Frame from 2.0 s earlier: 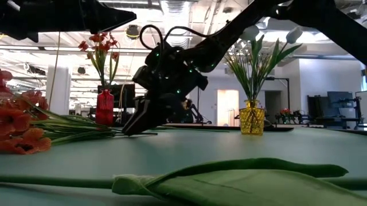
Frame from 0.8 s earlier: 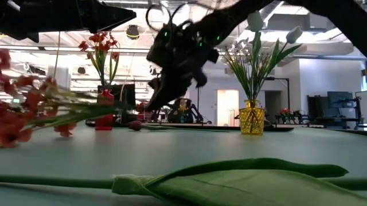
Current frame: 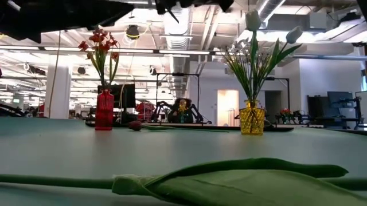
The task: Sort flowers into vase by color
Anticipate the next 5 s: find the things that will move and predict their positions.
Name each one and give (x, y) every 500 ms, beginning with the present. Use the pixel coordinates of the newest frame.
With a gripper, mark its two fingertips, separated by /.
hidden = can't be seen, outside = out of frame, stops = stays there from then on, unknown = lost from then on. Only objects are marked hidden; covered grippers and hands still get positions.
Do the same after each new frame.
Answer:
orange-red flower bunch: hidden hidden (118, 1) (120, 2) (122, 2) (119, 2) (113, 2) (109, 11) (110, 23) (112, 29) (113, 34)
robot's left gripper: (134, 7)/(129, 6) outside outside outside outside (135, 8)/(135, 8) (118, 15)/(118, 15) (108, 38)/(108, 38) (116, 47)/(116, 47) (116, 53)/(116, 53) (116, 60)/(116, 60)
robot's right gripper: outside (136, 2)/(135, 3) (135, 8)/(134, 9) (135, 2)/(134, 7) outside/(155, 14) outside/(190, 12) outside/(230, 3) (241, 22)/(225, 35) (232, 39)/(217, 50) stops

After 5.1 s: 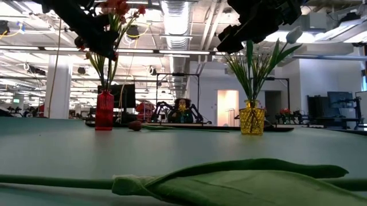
orange-red flower bunch: (114, 35) (114, 39) (114, 45) (115, 50) (115, 52) (115, 48) (114, 44) (112, 44) (110, 44) stops
robot's left gripper: (115, 60)/(115, 60) (113, 65)/(113, 65) (110, 75)/(110, 75) (111, 79)/(111, 79) (111, 85)/(112, 85) (105, 81)/(110, 80) (109, 76)/(114, 73) (108, 69)/(111, 66) (104, 58)/(110, 52) (86, 57)/(91, 49) (61, 61)/(65, 51)
robot's right gripper: (233, 39)/(218, 51) (234, 39)/(218, 50) (236, 36)/(219, 48) (236, 36)/(219, 48) (236, 37)/(219, 48) (236, 37)/(219, 49) (225, 37)/(213, 50) (224, 37)/(213, 51) (224, 37)/(213, 51) (223, 36)/(212, 50) (213, 30)/(205, 44)

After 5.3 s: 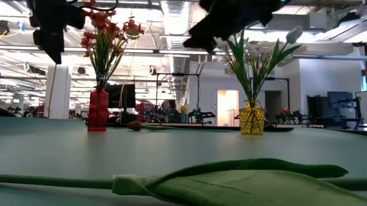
red tulip: (163, 128) (163, 128) (163, 128) (163, 128) (163, 128) (163, 128) (164, 128) (164, 128) (165, 128) (166, 128) (167, 90)
red tulip with broad leaves: (224, 183) (224, 183) (224, 183) (224, 183) (224, 183) (226, 184) (235, 186) (247, 185) (252, 184) stops
robot's left gripper: (59, 63)/(61, 52) (65, 64)/(61, 53) (67, 39)/(60, 24) (73, 11)/outside (75, 11)/outside (76, 11)/outside stops
robot's right gripper: (189, 35)/(184, 47) (164, 73)/(165, 79) (165, 90)/(167, 95) (169, 91)/(171, 96) (173, 111)/(176, 114) (179, 126)/(182, 125) (181, 130)/(184, 129) (184, 130)/(186, 131) (187, 132)/(187, 132) (188, 131)/(188, 131) (184, 116)/(184, 116)

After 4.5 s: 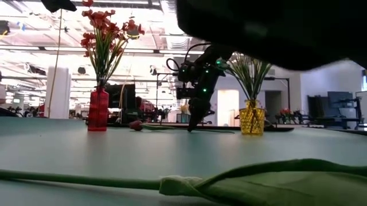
red tulip: (166, 128) (167, 90) (168, 53) (170, 15) (162, 11) (153, 6) hidden hidden hidden hidden (93, 7)
robot's left gripper: (76, 11)/outside (76, 11)/outside outside outside outside outside outside outside outside outside outside
robot's right gripper: (188, 131)/(188, 131) (184, 116)/(184, 116) (181, 77)/(181, 77) (178, 28)/(178, 28) outside outside outside outside outside outside outside

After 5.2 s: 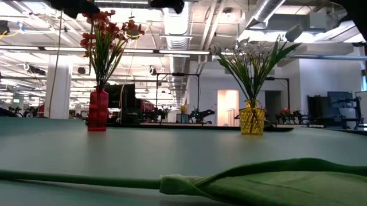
orange-red flower bunch: (108, 46) (108, 48) (109, 49) (109, 52) (106, 51) (103, 50) (102, 53) (103, 54) (101, 54) stops
red tulip: (93, 7) (96, 14) (99, 20) (99, 27) (99, 34) (98, 43) (101, 50) (100, 52) (97, 51) stops
red glass vase: (98, 110) (98, 110) (98, 110) (98, 110) (98, 110) (94, 110) (91, 110) stops
small red flower bunch: (101, 58) (101, 59) (100, 59) (99, 60) (97, 60) (90, 58) (86, 58) (85, 58) (84, 58) stops
robot's left gripper: (100, 13)/(100, 13) (105, 25)/(105, 25) (105, 27)/(105, 27) (104, 38)/(104, 38) (103, 40)/(103, 40) (100, 51)/(100, 51) (102, 64)/(102, 64) (101, 69)/(101, 69) (102, 59)/(105, 59) (91, 47)/(94, 44) (70, 41)/(70, 37)
robot's right gripper: outside/(152, 5) (156, 24)/(154, 32) (160, 33)/(156, 41) (163, 34)/(158, 42) (164, 35)/(159, 43) (164, 35)/(159, 43) (164, 35)/(159, 43) (166, 36)/(161, 45) (166, 36)/(161, 45) (164, 32)/(160, 41) (167, 27)/(163, 39)

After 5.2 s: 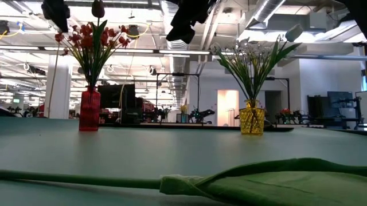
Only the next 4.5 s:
red tulip with broad leaves: (252, 183) (252, 183) (252, 183) (252, 183) (252, 183) (251, 184) (244, 182) (192, 31) (85, 9) (76, 9)
robot's left gripper: (65, 32)/(64, 23) outside outside outside (163, 117)/(110, 129) (135, 175)/(101, 197) (94, 201)/(93, 201) (120, 31)/(120, 31) outside outside
robot's right gripper: (172, 26)/(168, 40) (186, 3)/(180, 25) (219, 10)/(215, 34) outside outside outside outside outside outside (150, 47)/(153, 54)

